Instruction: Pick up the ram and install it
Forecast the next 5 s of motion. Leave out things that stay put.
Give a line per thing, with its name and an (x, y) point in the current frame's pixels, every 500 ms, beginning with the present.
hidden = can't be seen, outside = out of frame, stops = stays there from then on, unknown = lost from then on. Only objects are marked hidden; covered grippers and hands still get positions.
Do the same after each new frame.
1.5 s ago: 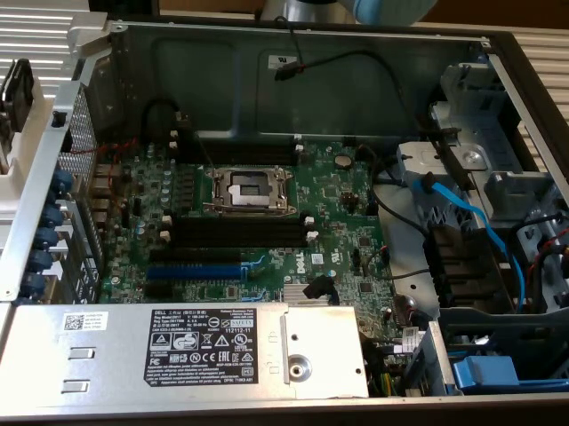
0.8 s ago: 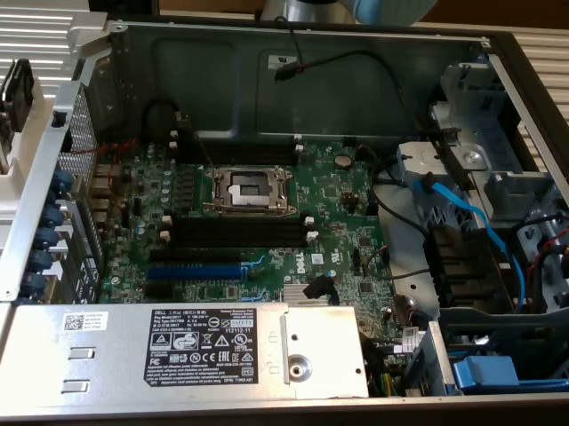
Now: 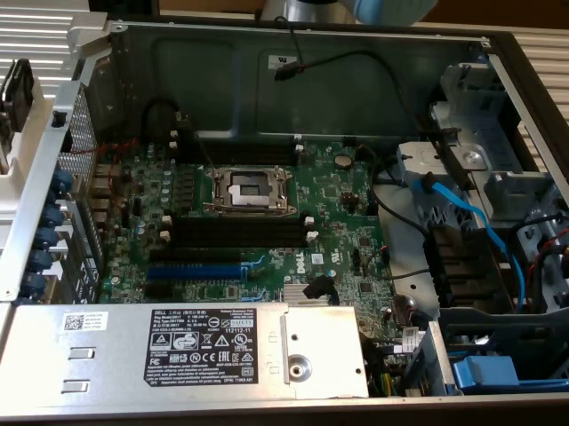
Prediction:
green RAM stick: hidden hidden hidden (5, 12) (16, 11) (35, 10) (53, 8) (70, 7) (86, 7) (102, 8) (118, 8)

